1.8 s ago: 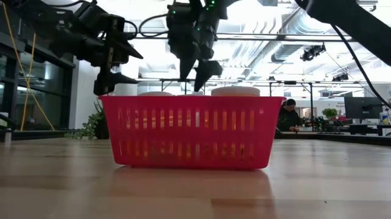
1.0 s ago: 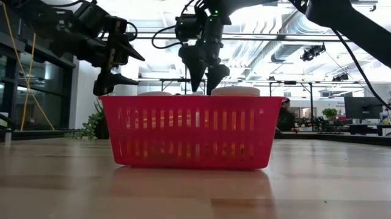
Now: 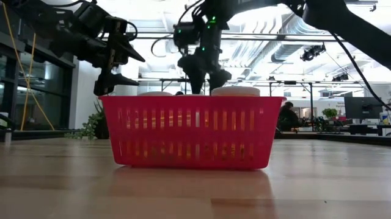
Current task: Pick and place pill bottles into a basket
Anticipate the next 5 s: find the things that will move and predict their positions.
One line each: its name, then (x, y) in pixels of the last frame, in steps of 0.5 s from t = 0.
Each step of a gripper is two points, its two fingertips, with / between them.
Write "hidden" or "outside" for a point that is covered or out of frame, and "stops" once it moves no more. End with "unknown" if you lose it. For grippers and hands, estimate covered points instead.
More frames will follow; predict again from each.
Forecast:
white pill bottle: hidden hidden hidden hidden hidden hidden hidden hidden (204, 76) (197, 52) (181, 24)
robot's left gripper: (137, 84)/(144, 59) (137, 83)/(143, 58) (136, 83)/(143, 58) (136, 84)/(143, 59) (136, 84)/(143, 59) (136, 84)/(143, 59) (136, 84)/(143, 59) (138, 80)/(143, 55) (135, 63)/(136, 39) stops
robot's right gripper: (194, 98)/(209, 101) (198, 114)/(214, 115) (193, 128)/(210, 128) (188, 135)/(204, 136) (192, 135)/(203, 136) (194, 135)/(201, 135) (193, 131)/(200, 132) (195, 108)/(202, 110) (199, 81)/(207, 84) (194, 63)/(203, 70) (161, 24)/(176, 40)

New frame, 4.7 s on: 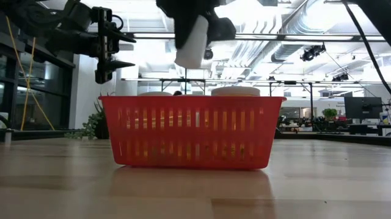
white pill bottle: (192, 41) (174, 12) (160, 38) (156, 65) (150, 85) (147, 91) stops
robot's left gripper: (133, 64)/(135, 40) (133, 65)/(135, 40) (133, 64)/(135, 40) (133, 63)/(135, 39) (133, 62)/(134, 37) (133, 62)/(133, 36) (133, 62)/(133, 36) (132, 59)/(131, 33) (138, 33)/(131, 6) outside outside
robot's right gripper: (183, 51)/(194, 60) (156, 15)/(174, 33) (138, 51)/(163, 68) (131, 73)/(160, 89) (129, 90)/(158, 102) (140, 94)/(177, 108) (138, 65)/(177, 86) (149, 22)/(179, 47) outside/(191, 10) outside outside

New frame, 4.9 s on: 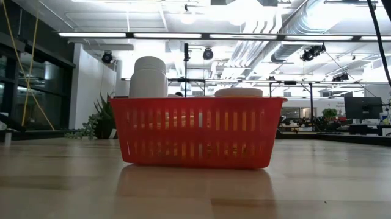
robot's left gripper: outside outside outside (136, 1)/outside (117, 2)/outside (113, 32)/(111, 16) (120, 21)/(115, 3) (105, 19)/outside (101, 22)/(90, 3) (102, 33)/(91, 13) (103, 35)/(93, 16)
robot's right gripper: outside outside outside outside/(268, 8) outside/(270, 5) outside/(270, 6) outside/(270, 5) outside/(271, 3) outside/(271, 3) outside outside/(295, 18)

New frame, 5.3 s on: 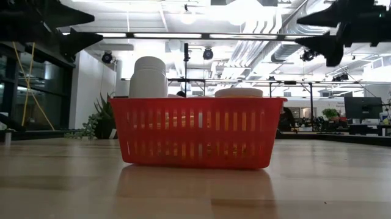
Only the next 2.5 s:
robot's left gripper: (103, 39)/(94, 19) (102, 54)/(96, 38) (100, 65)/(95, 53) (99, 68)/(95, 58) stops
robot's right gripper: (295, 21)/(294, 39) (291, 42)/(289, 58) (293, 52)/(288, 67) (294, 58)/(289, 72) stops

